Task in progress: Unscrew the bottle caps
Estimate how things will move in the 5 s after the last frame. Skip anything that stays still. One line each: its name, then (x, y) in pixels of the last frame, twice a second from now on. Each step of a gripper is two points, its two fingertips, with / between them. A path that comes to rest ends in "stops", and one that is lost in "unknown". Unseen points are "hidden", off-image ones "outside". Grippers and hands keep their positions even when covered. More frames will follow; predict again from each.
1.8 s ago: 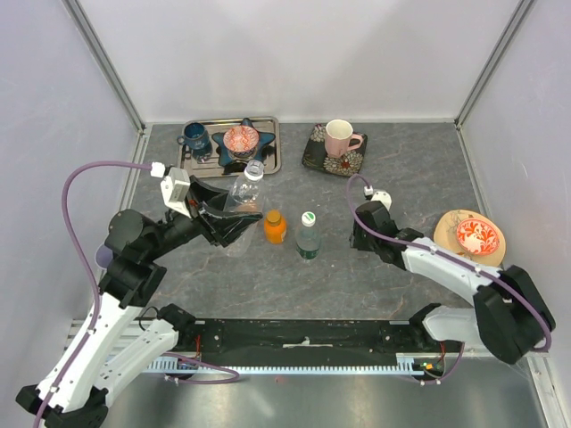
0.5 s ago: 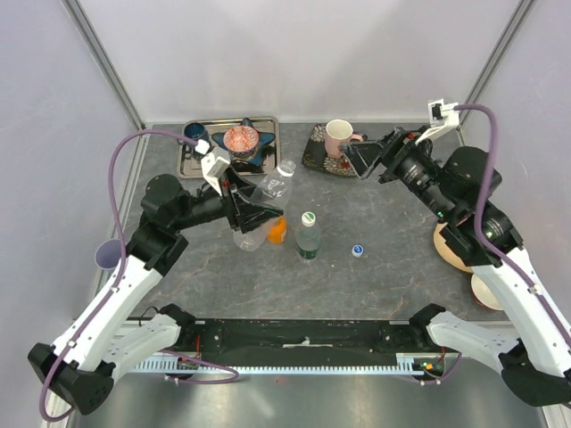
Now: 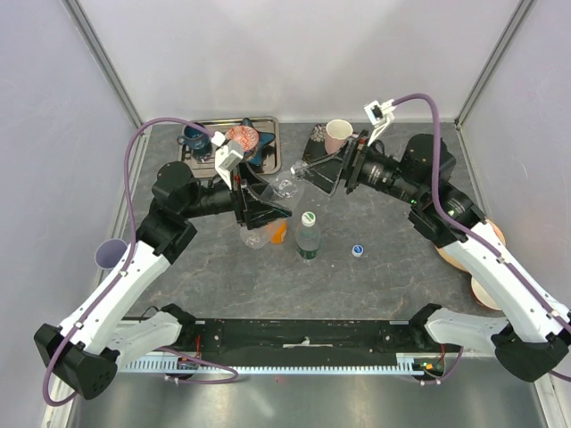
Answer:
clear plastic bottle: (272, 209) (274, 211) (287, 200) (348, 150) hidden hidden hidden hidden hidden (385, 171) (385, 171)
robot's left gripper: (288, 196)/(291, 211) (291, 199)/(295, 214) (275, 187)/(288, 206) (200, 181)/(230, 189) (208, 200)/(236, 206) (208, 202)/(236, 207) (212, 203)/(239, 208) (215, 203)/(242, 210) (216, 203)/(243, 209) (215, 202)/(243, 207) (214, 208)/(241, 209)
robot's right gripper: (299, 170)/(314, 162) (294, 173)/(300, 169) (304, 161)/(312, 159) (381, 116)/(393, 119) (404, 142)/(413, 145) (396, 147)/(404, 151) (391, 149)/(401, 153) (385, 153)/(403, 159) (383, 153)/(405, 161) (346, 162)/(372, 164) (298, 213)/(324, 202)

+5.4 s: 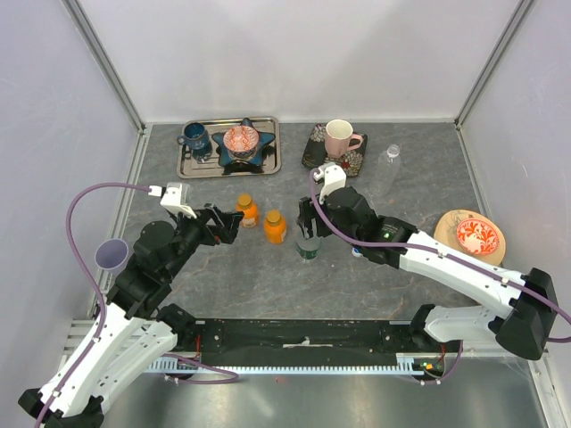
clear bottle with green label: (308, 238) (288, 228) (271, 231) (267, 238) (261, 229) (262, 219) (262, 209) (260, 203) (260, 203) (260, 204) (266, 214)
white and green bottle cap: hidden hidden hidden (292, 199) (291, 190) hidden hidden hidden (277, 168) (277, 169) (285, 179)
robot's left gripper: (215, 210)/(242, 211) (211, 205)/(239, 206) (257, 185)/(273, 208) (285, 204)/(286, 232) (287, 211)/(287, 235) (285, 214)/(288, 233) (272, 192)/(288, 208) (266, 188)/(286, 201) (264, 187)/(284, 200) (263, 188)/(284, 201) (277, 197)/(293, 216)
robot's right gripper: (300, 219)/(322, 209) (310, 205)/(320, 201) (281, 202)/(289, 196) (281, 201)/(288, 194) (278, 195)/(284, 188) (274, 193)/(290, 178) (277, 160)/(301, 154) (273, 159)/(293, 157) (275, 160)/(292, 158) (281, 162)/(282, 162) (286, 174)/(289, 172)

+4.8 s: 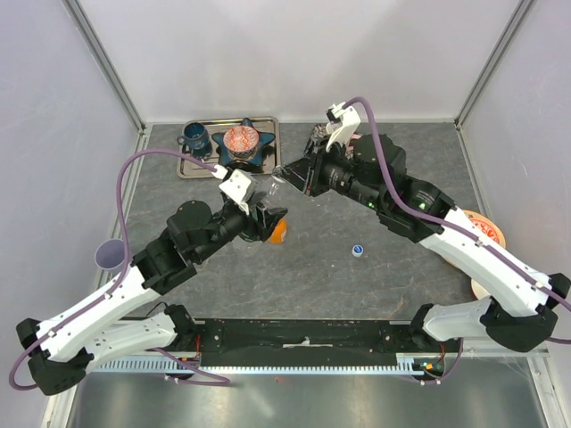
clear bottle with green label: (262, 208) (272, 227) (274, 249) (274, 250) (272, 229) (268, 208) (265, 204) (263, 200) (261, 197) (275, 221) (277, 243)
white and green bottle cap: (280, 173) (295, 190) (303, 222) (302, 223) (295, 198) (286, 174) hidden hidden hidden (305, 199) (306, 220)
robot's left gripper: (269, 194)/(288, 209) (295, 214)/(298, 236) (301, 244)/(289, 264) (300, 248)/(287, 266) (297, 227)/(293, 250) (281, 189)/(296, 207) (265, 180)/(285, 194) (264, 180)/(285, 194) (265, 183)/(285, 197) (297, 206)/(300, 229) (302, 248)/(286, 267)
robot's right gripper: (282, 170)/(284, 169) (295, 189)/(297, 184) (303, 225)/(302, 216) (300, 241)/(299, 211) (300, 206)/(314, 170) (284, 158)/(309, 146) (274, 158)/(295, 153) (271, 157)/(287, 154) (274, 161)/(281, 160) (291, 187)/(295, 178) (300, 233)/(298, 220)

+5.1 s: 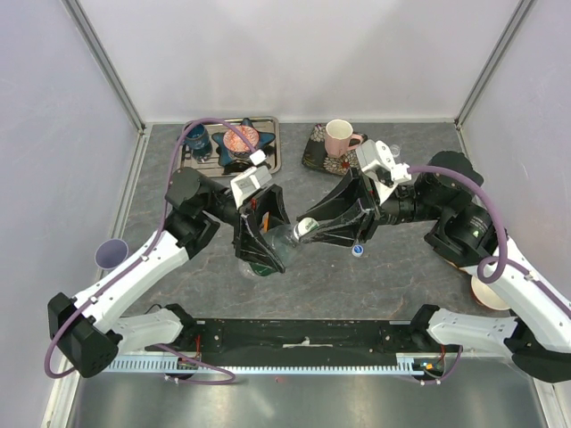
clear bottle with green label: (276, 249) (272, 238) (267, 232) (257, 234) (254, 235) (255, 237) (261, 239) (267, 241) (269, 238) (310, 195) hidden
white and green bottle cap: (307, 227) (334, 200) (351, 183) hidden hidden (327, 259) stops
robot's left gripper: (301, 248)/(285, 267) (302, 234)/(292, 251) (277, 217)/(282, 237) (266, 221)/(275, 237) (266, 223)/(275, 239) (267, 224)/(276, 240) (286, 225)/(292, 241) (291, 224)/(295, 241) (291, 221)/(296, 237) (266, 199)/(287, 218) (228, 202)/(253, 221)
robot's right gripper: (301, 234)/(298, 221) (337, 193)/(340, 181) (336, 232)/(345, 230) (331, 251)/(339, 250) (326, 258)/(339, 255) (317, 228)/(341, 224) (304, 173)/(327, 162) (283, 200)/(300, 189) (287, 201)/(294, 196) (315, 174)/(326, 170) (364, 152)/(376, 153)

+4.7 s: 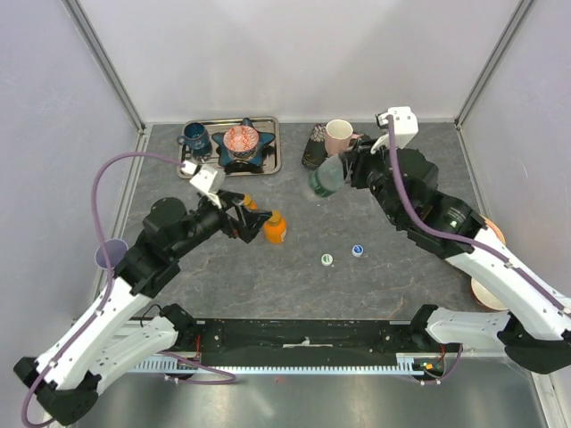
clear bottle with green label: (330, 175) hidden hidden hidden hidden (356, 169) (356, 169) (356, 169) hidden hidden (356, 169)
robot's left gripper: (246, 195)/(271, 211) (228, 204)/(253, 224) (231, 209)/(256, 228) (234, 210)/(257, 230) (235, 210)/(259, 230) (237, 212)/(260, 232) (237, 213)/(260, 232) (238, 213)/(261, 232) (238, 213)/(261, 232) (215, 210)/(242, 226) (202, 217)/(231, 230)
robot's right gripper: (344, 152)/(357, 151) (363, 152)/(374, 153) (360, 153)/(370, 154) (355, 152)/(371, 154) (350, 147)/(374, 150) (351, 152)/(371, 154) (353, 153)/(368, 155) (351, 153)/(370, 155) (348, 156)/(372, 158) (296, 204)/(319, 198) (267, 226)/(290, 216)

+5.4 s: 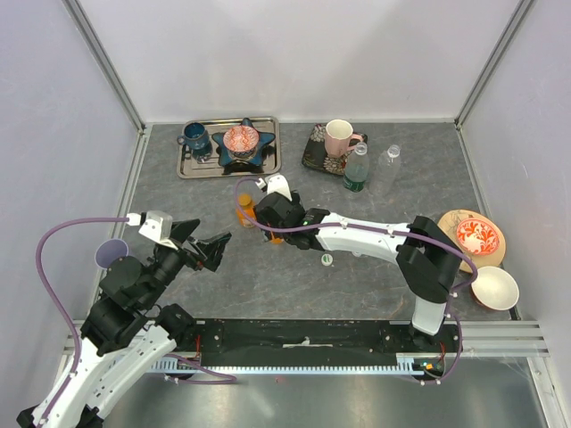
small orange bottle: (275, 227) (275, 227) (286, 219) (298, 219) (290, 217) (282, 215) (276, 209) (271, 204) (266, 199) stops
robot's left gripper: (201, 219)/(229, 231) (202, 221)/(230, 232) (209, 214)/(238, 225) (271, 186)/(287, 209) (293, 206)/(293, 235) (294, 212)/(293, 235) (290, 211)/(293, 232) (270, 195)/(287, 214) (266, 192)/(285, 210) stops
robot's right gripper: (270, 225)/(292, 216) (273, 219)/(284, 215) (289, 212)/(302, 207) (305, 213)/(316, 207) (299, 213)/(307, 206) (291, 212)/(299, 205) (286, 205)/(306, 190) (283, 167)/(308, 164) (272, 170)/(290, 169) (268, 180)/(285, 179) (269, 182)/(284, 181)

